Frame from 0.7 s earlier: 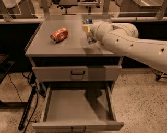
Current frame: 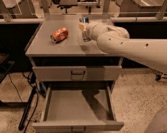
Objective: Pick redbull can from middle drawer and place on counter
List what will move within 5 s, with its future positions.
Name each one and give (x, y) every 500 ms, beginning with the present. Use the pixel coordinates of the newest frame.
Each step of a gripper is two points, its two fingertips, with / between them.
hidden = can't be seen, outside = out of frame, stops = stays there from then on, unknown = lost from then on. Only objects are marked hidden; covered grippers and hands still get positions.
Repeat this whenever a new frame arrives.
blue and silver Red Bull can: (85, 29) (84, 31) (83, 33) (83, 34) (83, 34) (84, 34) (85, 35) (86, 35) (86, 36) stops
robot gripper: (79, 25)/(90, 24) (78, 26)/(89, 25) (77, 27)/(88, 26) (77, 27)/(89, 27) (78, 28)/(90, 27) (79, 28)/(91, 27) (80, 28)/(92, 28) (80, 29)/(93, 29) (80, 30)/(93, 30) (80, 31)/(93, 31) (80, 32)/(93, 32)

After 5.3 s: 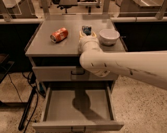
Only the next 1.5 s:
robot gripper: (80, 32)/(93, 32) (77, 32)/(96, 34) (72, 33)/(100, 35) (68, 34)/(103, 36)

